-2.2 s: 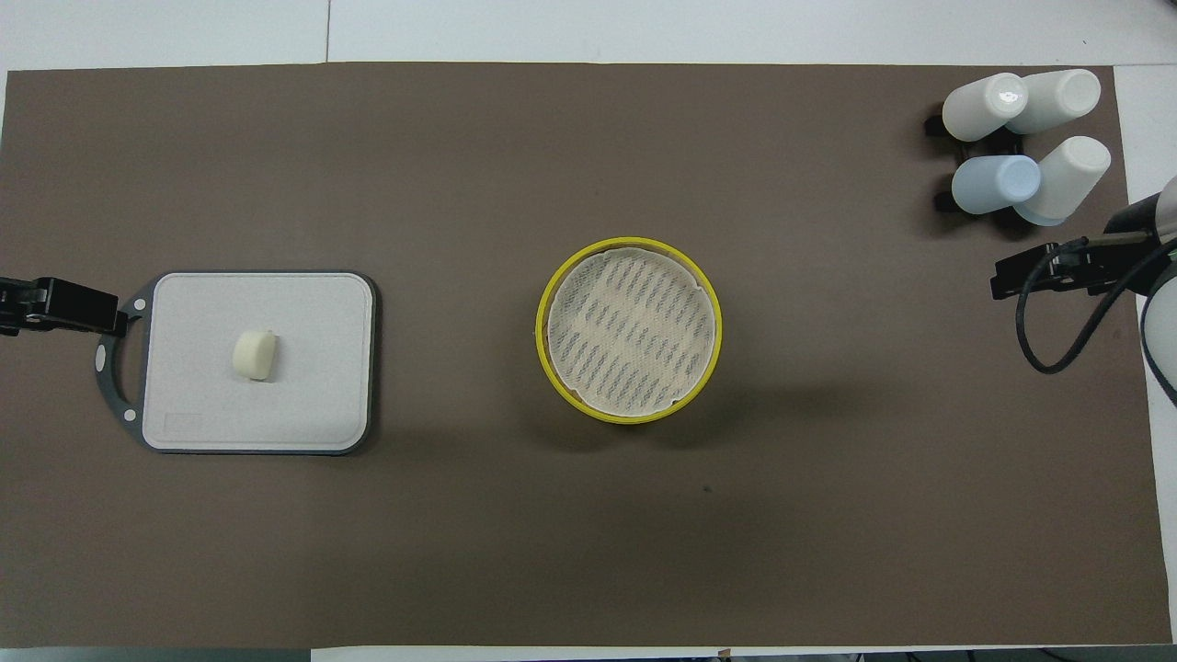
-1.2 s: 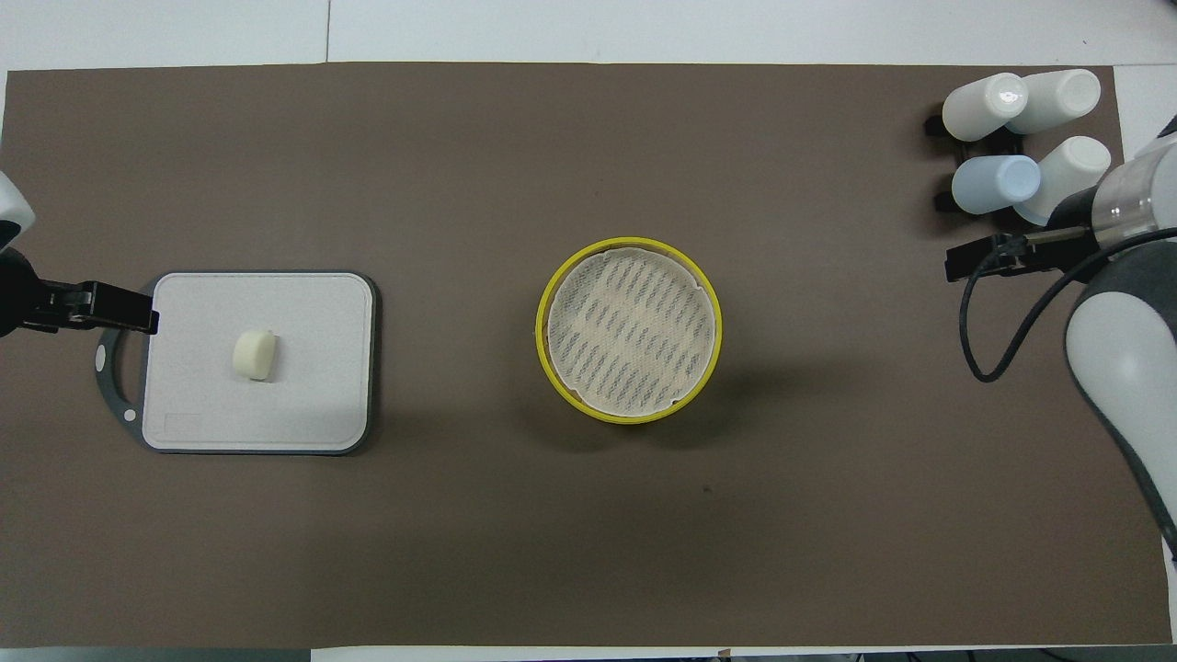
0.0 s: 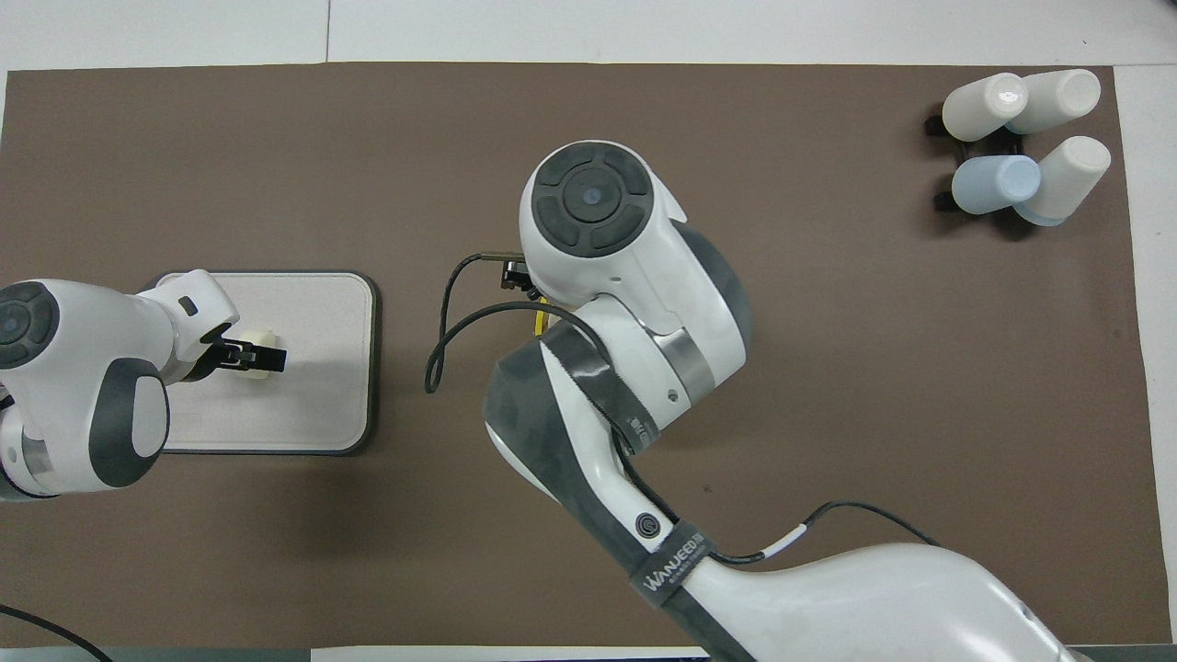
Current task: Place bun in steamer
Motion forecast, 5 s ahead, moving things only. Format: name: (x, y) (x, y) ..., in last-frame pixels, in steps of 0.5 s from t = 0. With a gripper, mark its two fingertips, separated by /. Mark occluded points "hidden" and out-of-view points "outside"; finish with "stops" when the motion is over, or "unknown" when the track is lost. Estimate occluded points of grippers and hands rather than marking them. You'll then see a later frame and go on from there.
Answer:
small white bun: (256, 355) (256, 355) (256, 355) (243, 343) (232, 311) (274, 285) hidden hidden hidden hidden hidden
yellow-rimmed steamer lid with white liner: (629, 329) (629, 329) (629, 329) (642, 313) (669, 279) hidden (932, 153) (926, 155) (923, 159) (866, 186) (729, 249)
robot's left gripper: (272, 356)/(207, 349) (278, 358)/(222, 351) (268, 356)/(245, 353) (260, 348)/(239, 346) (227, 309)/(203, 309) (380, 279)/(352, 284) (598, 320)/(572, 325) (628, 339)/(603, 343) (650, 335)/(591, 348) (551, 299)/(476, 320) (311, 280)/(225, 298)
robot's right gripper: (620, 291)/(542, 283) (581, 307)/(507, 302) (567, 330)/(502, 328) (548, 321)/(539, 321) (628, 237)/(621, 238) (779, 174)/(772, 175) (838, 170)/(831, 171) (834, 172)/(827, 173) (831, 173)/(824, 174) (800, 183)/(793, 183) (634, 256)/(627, 255)

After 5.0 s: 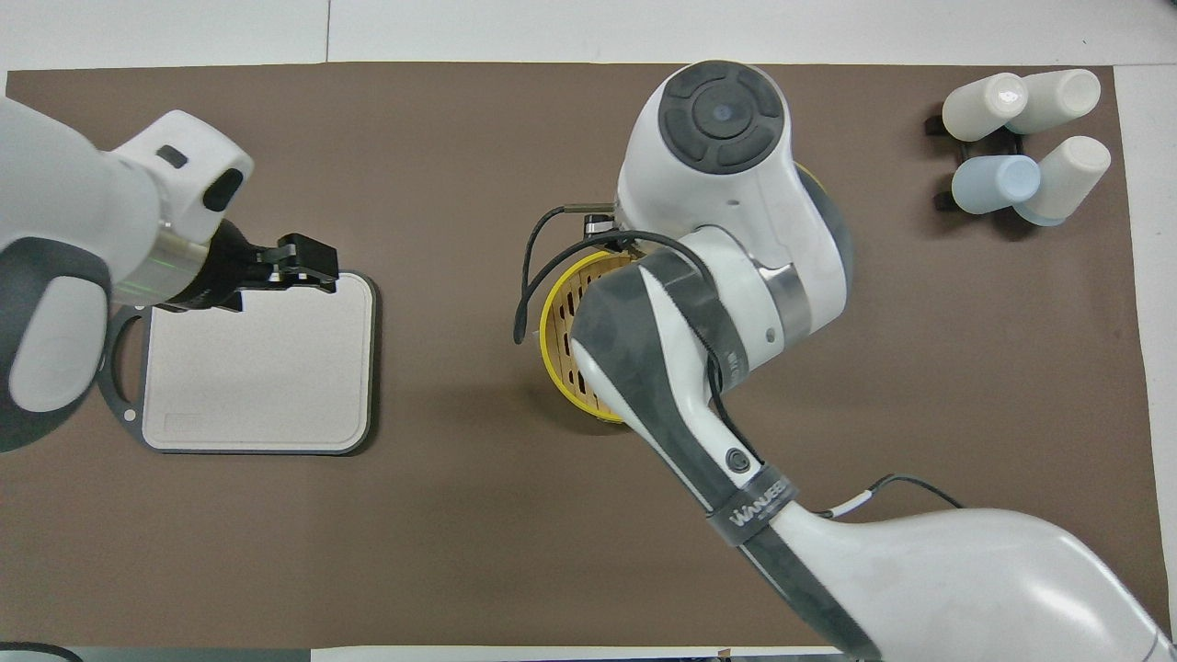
yellow-rimmed steamer lid with white liner: (732, 246) (661, 300) (641, 311) (634, 321) (628, 329) (621, 337) (624, 337) (627, 332) stops
robot's left gripper: (322, 280)/(237, 298) (185, 294)/(97, 304) (177, 297)/(85, 305) (136, 303)/(36, 310) (129, 314)/(28, 316) (130, 315)/(28, 316) (127, 307)/(26, 310) stops
robot's right gripper: (639, 252)/(632, 251) (568, 297)/(561, 296) (549, 308)/(542, 307) (546, 316)/(540, 315) (542, 322)/(536, 322) (533, 334)/(527, 334) (538, 333)/(531, 332) (543, 327)/(537, 327) (548, 325)/(536, 324) (600, 298)/(532, 293) (783, 210)/(699, 217)

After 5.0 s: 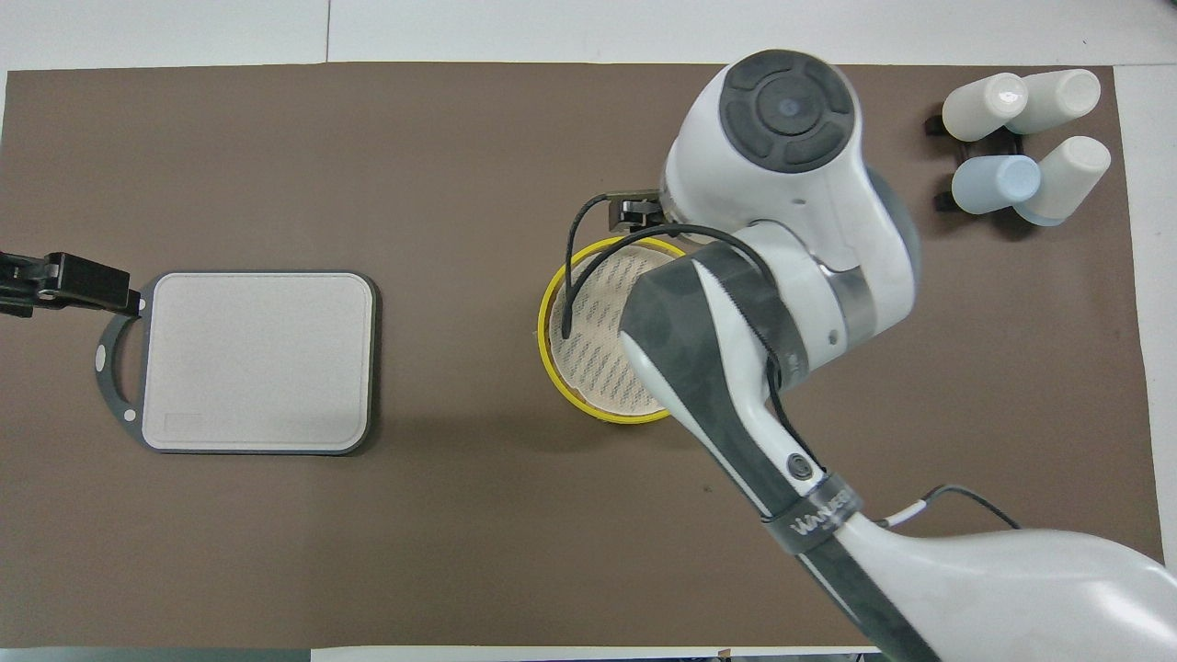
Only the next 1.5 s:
robot's right gripper: (800, 206)/(715, 215) (983, 221)/(894, 239) (1061, 275)/(972, 282) (1089, 270)/(997, 274)

